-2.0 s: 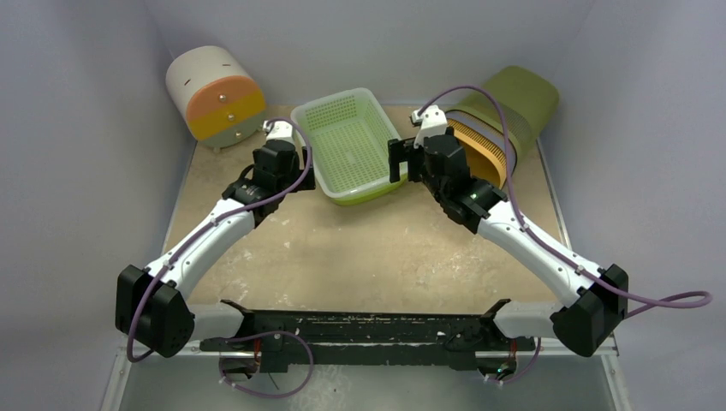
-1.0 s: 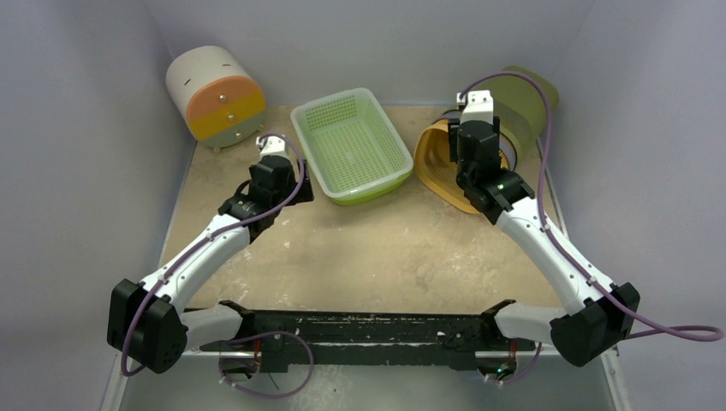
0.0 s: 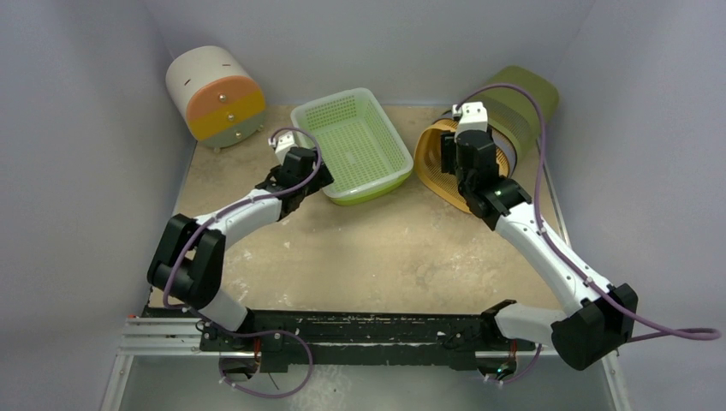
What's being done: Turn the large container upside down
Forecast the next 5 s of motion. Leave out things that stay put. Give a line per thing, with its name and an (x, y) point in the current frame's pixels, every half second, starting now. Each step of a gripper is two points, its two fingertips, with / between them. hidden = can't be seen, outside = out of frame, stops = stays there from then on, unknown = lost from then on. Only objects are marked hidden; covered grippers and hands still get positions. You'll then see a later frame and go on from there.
light green mesh basket: (352, 146) (351, 146) (346, 146) (325, 145) (317, 148) (316, 148) (316, 148) (310, 145) (299, 141) (292, 136) (295, 136)
robot's left gripper: (302, 186)/(327, 174) (299, 180)/(324, 169) (293, 175)/(310, 166) (269, 151)/(285, 146) (247, 147)/(271, 143) (307, 140)/(334, 138) (342, 168)/(369, 168) (341, 171)/(367, 171) (320, 175)/(347, 178) (291, 179)/(317, 184) (287, 159)/(319, 160)
robot's right gripper: (451, 150)/(473, 148) (449, 153)/(471, 151) (447, 156)/(469, 154) (446, 158)/(468, 156) (442, 159)/(463, 157) (437, 162)/(463, 160) (439, 162)/(469, 162) (440, 161)/(470, 161) (438, 161)/(467, 161) (433, 163)/(462, 162) (435, 166)/(465, 165)

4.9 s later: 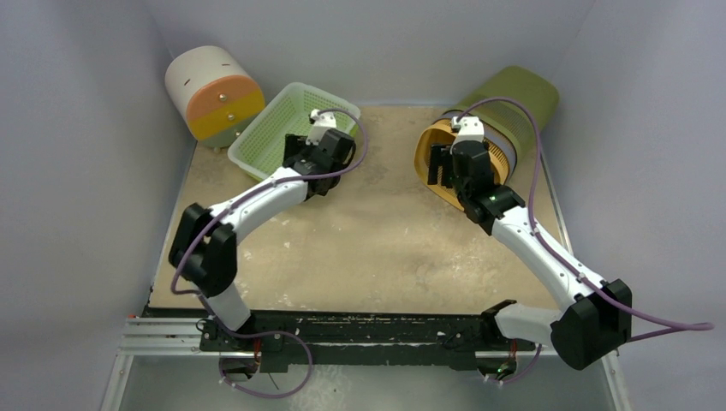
orange slotted bin: (474, 150) (474, 150) (474, 150) (474, 150) (482, 146) (484, 145) (445, 154) (438, 157) (437, 158) (432, 145) (443, 122)
grey slotted bin: (493, 131) (493, 131) (493, 131) (493, 131) (503, 128) (505, 128) (468, 144) (462, 147) (464, 148) (463, 139) (480, 124)
olive green bin: (508, 117) (508, 117) (508, 117) (508, 117) (521, 112) (523, 112) (487, 136) (482, 140) (485, 140) (483, 133) (500, 124)
robot's left gripper: (287, 161)/(318, 163) (301, 158)/(336, 158) (303, 180)/(336, 179) (301, 189)/(333, 187) (302, 195)/(334, 193) (299, 198)/(331, 196) (298, 197)/(330, 195) (297, 201)/(329, 199) (297, 205)/(329, 203) (292, 203)/(324, 200) (289, 203)/(321, 200)
robot's right gripper: (434, 166)/(464, 165) (449, 133)/(483, 131) (463, 143)/(490, 139) (477, 152)/(496, 150) (493, 155)/(498, 154) (497, 155)/(500, 154) (425, 150)/(428, 149) (413, 156)/(426, 152) (441, 165)/(441, 165) (427, 149)/(427, 149) (442, 116)/(442, 116)

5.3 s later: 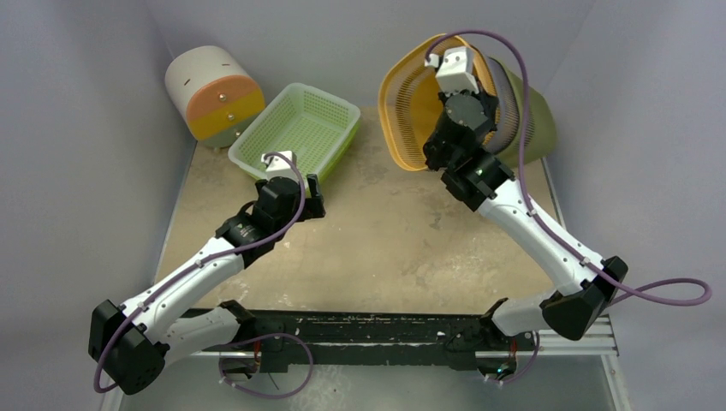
orange slotted bin: (450, 107) (457, 103) (429, 103) (371, 97) (354, 104) (352, 147) (345, 196) (348, 193) stops
grey slotted bin: (492, 114) (516, 117) (504, 120) (479, 131) (471, 136) stops
olive green bin: (512, 117) (540, 123) (531, 119) (516, 127) (512, 132) stops
robot's left gripper: (288, 201)/(321, 198) (287, 200)/(320, 197) (281, 201)/(314, 197) (275, 200)/(309, 195) (247, 192)/(284, 185) (212, 177)/(253, 167) (214, 178)/(255, 169) (200, 168)/(245, 159) (181, 165)/(227, 153) (173, 175)/(220, 163) (169, 182)/(215, 169)
robot's right gripper: (494, 94)/(494, 94) (492, 87)/(492, 87) (473, 74)/(473, 74) (411, 70)/(412, 70) (431, 74)/(432, 74) (404, 128)/(404, 128) (397, 173)/(399, 172) (390, 167)/(425, 155) (337, 187)/(364, 163) (309, 231)/(328, 205) (307, 226)/(314, 217)

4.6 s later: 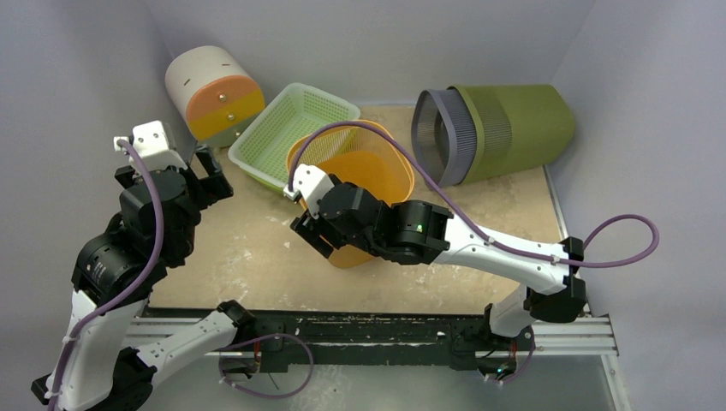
orange slotted bin: (351, 193) (351, 193) (349, 200) (307, 212) (284, 220) (272, 230) (270, 235) (263, 233) (287, 224) (324, 215) (347, 209)
robot's left gripper: (173, 176)/(219, 164) (169, 182)/(215, 169) (162, 179)/(209, 164) (151, 170)/(198, 154) (159, 167)/(205, 152) (177, 172)/(223, 160) (190, 174)/(234, 164) (187, 163)/(232, 152) (186, 162)/(232, 152) (191, 166)/(236, 156) (196, 170)/(241, 161)
robot's right gripper: (309, 231)/(328, 205) (308, 225)/(314, 217) (311, 215)/(311, 215) (307, 211)/(308, 211) (306, 222)/(306, 222) (298, 227)/(298, 227) (316, 242)/(316, 242) (298, 233)/(298, 233) (342, 224)/(342, 224) (383, 223)/(383, 223) (411, 213)/(411, 213)

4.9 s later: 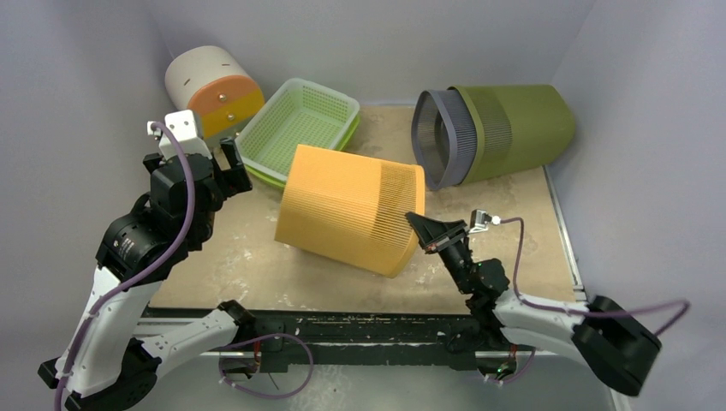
orange slotted bin: (351, 209) (325, 210) (294, 214) (304, 210) (321, 206) (337, 192) (362, 187) (374, 187) (368, 178) stops
robot's left gripper: (195, 170)/(240, 160) (198, 166)/(243, 157) (194, 152)/(240, 142) (191, 151)/(238, 141) (185, 156)/(233, 145) (189, 155)/(236, 145) (195, 160)/(241, 152) (196, 164)/(242, 156) (198, 163)/(244, 156) (199, 161)/(245, 154) (204, 160)/(250, 153)
robot's right gripper: (408, 213)/(408, 213) (400, 209)/(401, 209) (339, 201)/(340, 201) (339, 202)/(339, 202) (380, 200)/(380, 200) (400, 204)/(400, 204) (417, 202)/(416, 205) (418, 220)/(420, 228) (414, 198)/(415, 205) (427, 122)/(440, 126) (413, 167)/(440, 173)

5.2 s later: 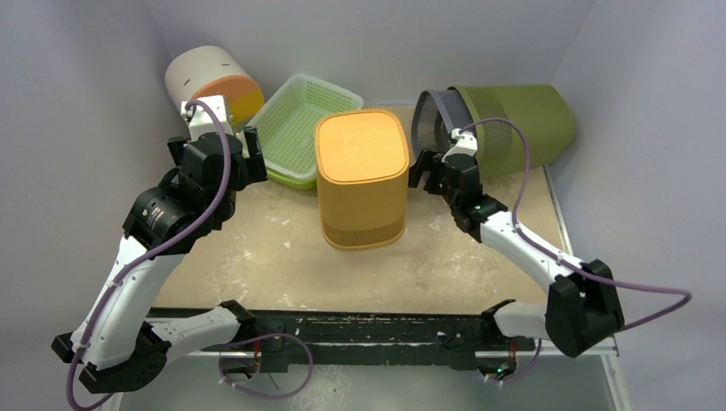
orange slotted bin: (362, 178) (304, 208) (230, 224) (183, 235) (168, 240) stops
grey slotted bin: (471, 136) (471, 136) (471, 136) (471, 136) (471, 136) (471, 136) (471, 136) (471, 136) (476, 137) (430, 122) (400, 108)
olive green bin: (512, 132) (512, 132) (512, 132) (512, 132) (512, 132) (512, 132) (512, 132) (512, 132) (515, 132) (483, 117) hidden
robot's left gripper: (208, 161)/(253, 155) (211, 154)/(256, 148) (215, 149)/(260, 143) (216, 152)/(261, 146) (215, 155)/(260, 149) (220, 158)/(264, 153) (219, 163)/(263, 158) (223, 170)/(266, 167) (223, 173)/(265, 169) (221, 173)/(264, 169) (214, 175)/(257, 170)
robot's right gripper: (409, 170)/(437, 174) (362, 201)/(390, 197) (277, 215)/(304, 206) (234, 231)/(257, 218) (252, 235)/(278, 220) (349, 170)/(383, 166) (415, 141)/(448, 143) (454, 142)/(476, 145) (473, 149)/(473, 149) (463, 123)/(463, 123) (463, 95)/(464, 95)

